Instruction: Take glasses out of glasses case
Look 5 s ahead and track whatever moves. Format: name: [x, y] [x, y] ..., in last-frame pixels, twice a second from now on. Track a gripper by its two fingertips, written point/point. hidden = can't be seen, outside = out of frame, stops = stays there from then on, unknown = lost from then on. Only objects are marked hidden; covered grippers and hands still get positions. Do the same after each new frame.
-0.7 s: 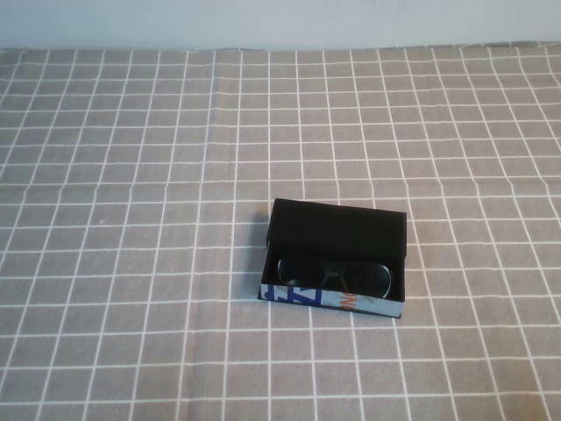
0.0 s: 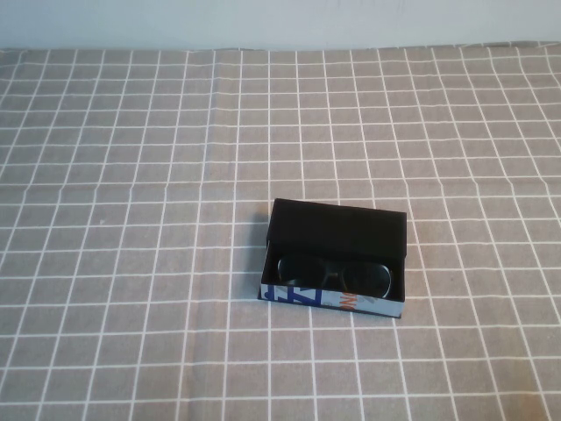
robot's right gripper: outside outside outside outside [514, 161]/[514, 161] [378, 249]/[378, 249] [333, 288]/[339, 266] [333, 288]/[337, 276] [326, 258]/[327, 257] [326, 273]/[332, 253] [333, 286]/[335, 280]

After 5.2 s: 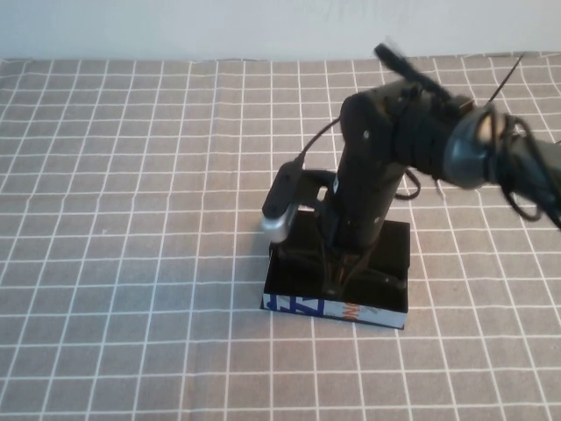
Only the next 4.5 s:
black-framed glasses: [342, 272] [389, 279] [436, 287] [483, 294] [479, 302] stops
robot's right gripper: [333, 275]/[333, 274] [413, 176]/[415, 175] [488, 244]/[490, 244] [488, 274]/[494, 276] [490, 220]/[496, 221] outside outside outside outside outside

